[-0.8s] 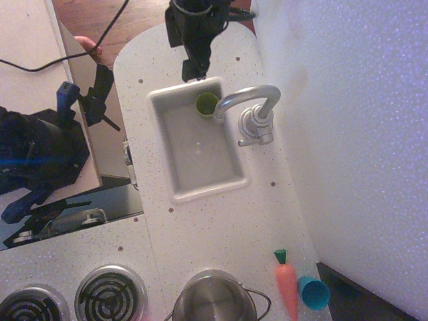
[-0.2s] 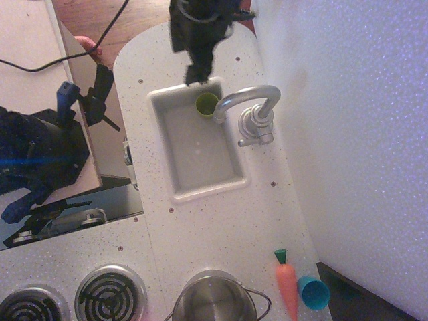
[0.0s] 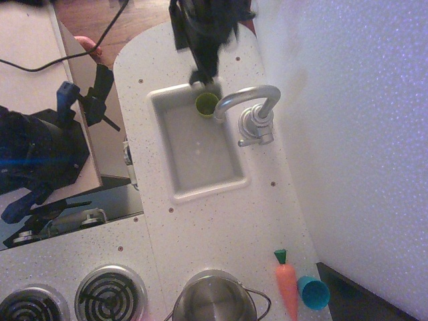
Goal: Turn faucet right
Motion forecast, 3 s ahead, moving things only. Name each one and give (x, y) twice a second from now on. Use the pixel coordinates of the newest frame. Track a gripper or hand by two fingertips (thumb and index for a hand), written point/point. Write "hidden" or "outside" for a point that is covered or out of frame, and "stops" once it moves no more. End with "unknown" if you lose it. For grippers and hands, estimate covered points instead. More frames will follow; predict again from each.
silver faucet: (251, 113) (253, 114) (254, 116) (255, 117) (257, 119) (261, 120) (264, 121)
black robot gripper: (192, 85)/(209, 85) (206, 104)/(217, 103) (214, 118)/(223, 118) (213, 123)/(222, 126) (220, 132)/(230, 137) (241, 148)/(251, 151) (261, 164)/(271, 166)
human hand: (100, 51)/(101, 63) (104, 57)/(107, 66) (107, 60)/(111, 68) outside outside outside outside

